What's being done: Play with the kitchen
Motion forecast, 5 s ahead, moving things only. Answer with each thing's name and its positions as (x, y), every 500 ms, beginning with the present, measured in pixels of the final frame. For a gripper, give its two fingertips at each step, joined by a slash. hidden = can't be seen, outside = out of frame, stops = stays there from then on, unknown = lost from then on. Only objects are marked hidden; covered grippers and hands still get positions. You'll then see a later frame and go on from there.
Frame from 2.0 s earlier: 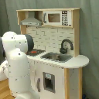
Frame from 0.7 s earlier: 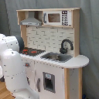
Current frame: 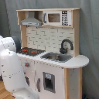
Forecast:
robot gripper: (9, 64)/(15, 66) (9, 62)/(15, 64) (9, 61)/(15, 63) (9, 60)/(15, 62) (10, 60)/(15, 62) (10, 60)/(15, 62) (11, 60)/(15, 62) (11, 60)/(14, 62) (12, 59)/(14, 62) (12, 59)/(13, 63) (13, 59)/(13, 63)

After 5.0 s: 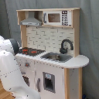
robot gripper: (13, 59)/(13, 63) (13, 59)/(12, 63) (14, 59)/(12, 62) (10, 59)/(14, 63) (8, 61)/(13, 63) (6, 62)/(12, 65) (6, 64)/(12, 66) (8, 65)/(12, 69) (11, 67)/(13, 73) (15, 69)/(16, 75) (19, 70)/(19, 76)

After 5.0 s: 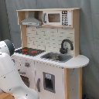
white oven door with window: (22, 81) (22, 81) (22, 81) (22, 81) (22, 81) (21, 81) (19, 83) hidden hidden hidden hidden
robot gripper: (19, 70)/(19, 76) (21, 70)/(20, 76) (22, 69)/(22, 75) (23, 69)/(22, 75) (24, 70)/(23, 74) (22, 71)/(21, 74) (17, 73)/(17, 76) (12, 75)/(12, 77) (11, 75)/(11, 77) (10, 74)/(10, 79) (9, 73)/(9, 79)

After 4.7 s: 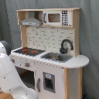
robot gripper: (10, 73)/(10, 79) (9, 73)/(9, 79) (7, 72)/(7, 79) (5, 72)/(4, 78) (3, 70)/(3, 77) (3, 69)/(3, 75) (3, 68)/(3, 74) (4, 66)/(3, 72) (5, 63)/(5, 70) (7, 61)/(7, 67) (9, 59)/(8, 65)

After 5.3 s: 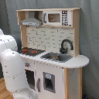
robot gripper: (10, 58)/(9, 64) (11, 57)/(11, 63) (12, 56)/(11, 63) (13, 56)/(13, 62) (15, 56)/(14, 63) (16, 58)/(15, 64) (16, 61)/(15, 66) (17, 64)/(15, 69) (17, 67)/(15, 71) (17, 69)/(15, 73) (17, 71)/(14, 75)

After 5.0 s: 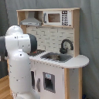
white oven door with window: hidden hidden hidden (11, 85) (10, 85) (10, 85) (10, 85) (10, 85) (8, 85) (6, 85) (5, 84)
robot gripper: (17, 71)/(14, 75) (16, 73)/(13, 77) (14, 75)/(11, 78) (13, 76)/(10, 79) (12, 76)/(9, 79) (12, 76)/(9, 79) (12, 77)/(9, 80) (12, 77)/(9, 80) (10, 77)/(6, 80) (7, 77)/(3, 79) (6, 75)/(2, 76)

